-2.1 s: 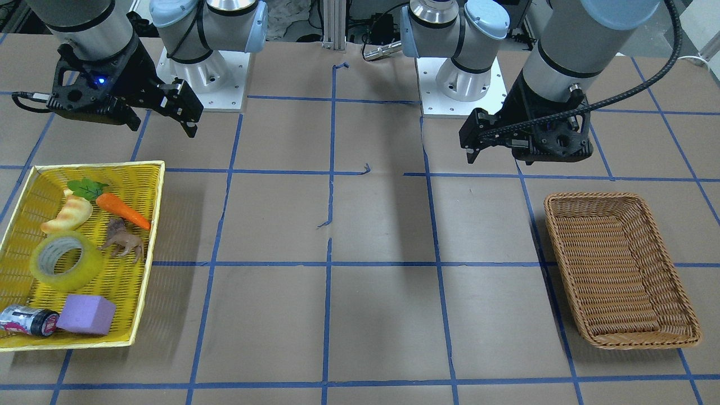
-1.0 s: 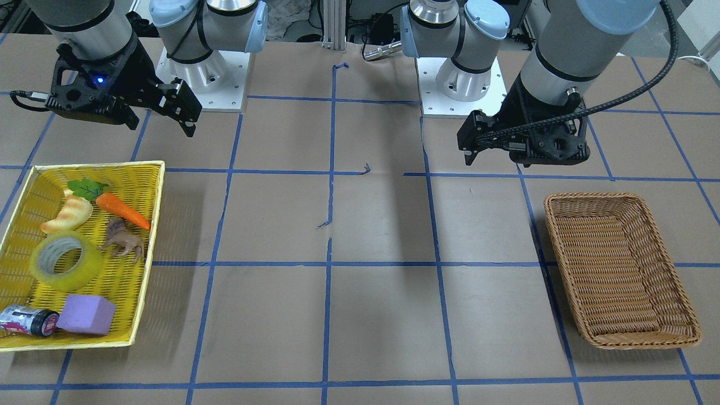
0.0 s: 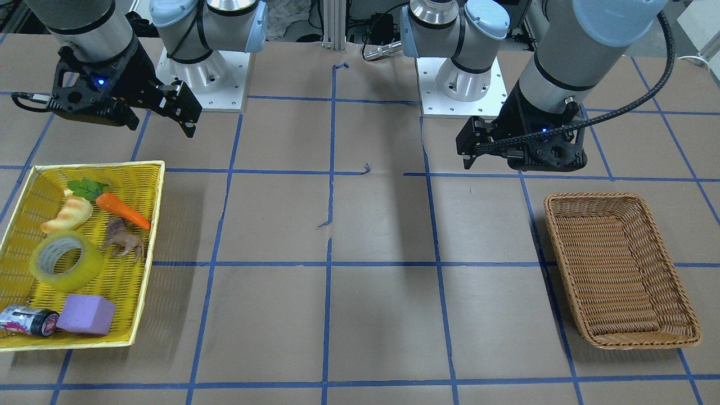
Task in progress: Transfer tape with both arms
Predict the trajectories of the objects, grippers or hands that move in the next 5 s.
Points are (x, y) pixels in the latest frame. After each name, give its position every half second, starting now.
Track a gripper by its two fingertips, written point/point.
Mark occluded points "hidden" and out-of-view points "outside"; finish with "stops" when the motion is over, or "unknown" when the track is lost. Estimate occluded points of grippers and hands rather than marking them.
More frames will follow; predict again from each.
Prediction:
yellow tape roll: (66, 261) (66, 261) (66, 261) (66, 261) (66, 261) (66, 261) (66, 261) (66, 261) (65, 261) (57, 257) (52, 250)
brown toy animal: (124, 240) (124, 240) (124, 240) (124, 240) (124, 240) (124, 240) (124, 240) (124, 240) (122, 242) (108, 266) (100, 280)
robot's right gripper: (191, 133)/(139, 127) (191, 133)/(139, 126) (190, 136)/(139, 129) (160, 145)/(107, 140) (102, 177)/(49, 176) (81, 216)/(28, 224) (104, 229)/(59, 238) (105, 238)/(63, 246) (106, 243)/(69, 250) (89, 246)/(78, 247) (79, 242)/(68, 244)

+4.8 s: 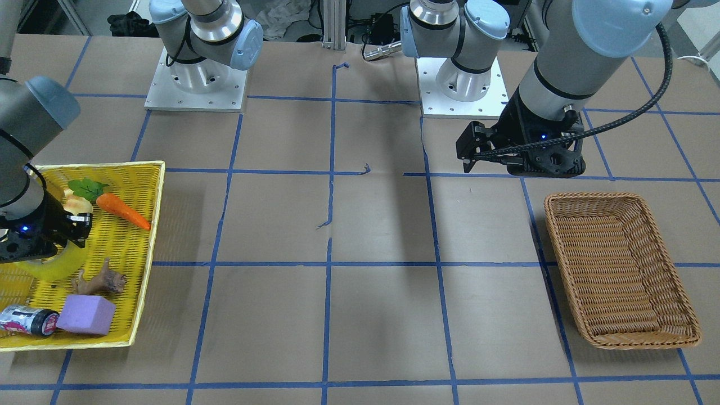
yellow tape roll: (53, 254) (50, 244) (93, 236) (168, 231) (244, 225) (289, 222) (325, 219) (361, 216) stops
robot's left gripper: (519, 170)/(468, 169) (519, 170)/(468, 169) (519, 170)/(468, 169) (519, 170)/(468, 169) (520, 170)/(469, 169) (520, 171)/(469, 170) (519, 173)/(468, 171) (519, 174)/(468, 173) (519, 175)/(468, 173) (510, 172)/(459, 170) (458, 165)/(411, 162)
robot's right gripper: (83, 244)/(72, 245) (79, 237)/(68, 238) (105, 231)/(92, 231) (189, 226)/(178, 225) (275, 215)/(264, 214) (334, 223)/(325, 221) (369, 222)/(360, 220) (386, 215)/(377, 213) (391, 213)/(358, 208) (306, 233)/(263, 222) (199, 219)/(149, 211)

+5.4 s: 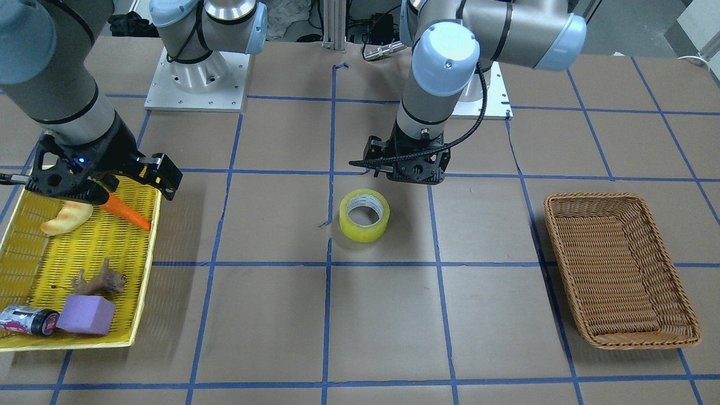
yellow tape roll: (364, 215) (364, 215) (365, 215) (365, 216) (384, 218) (437, 222) (512, 217) (579, 213) (588, 229) (597, 245) (599, 248)
robot's left gripper: (420, 178)/(378, 174) (409, 192)/(370, 188) (404, 214)/(367, 210) (400, 222)/(370, 219) (398, 223)/(389, 222) (453, 229)/(444, 228) (540, 226)/(529, 225) (616, 218)/(605, 216) (639, 233)/(629, 231) (621, 254)/(611, 251) (638, 264)/(617, 259)
robot's right gripper: (172, 195)/(120, 187) (192, 173)/(138, 168) (196, 169)/(141, 165) stops

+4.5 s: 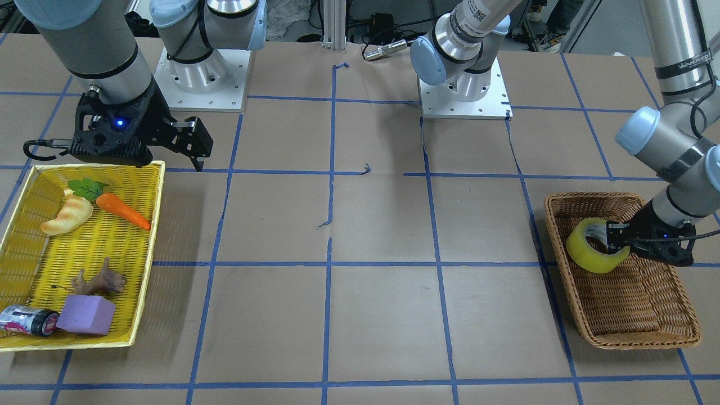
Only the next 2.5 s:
robot's left gripper: (621, 254)/(611, 252) (638, 264)/(617, 260) (676, 264)/(628, 255) (638, 247)/(588, 242) (553, 214)/(505, 214) (522, 173)/(471, 174)

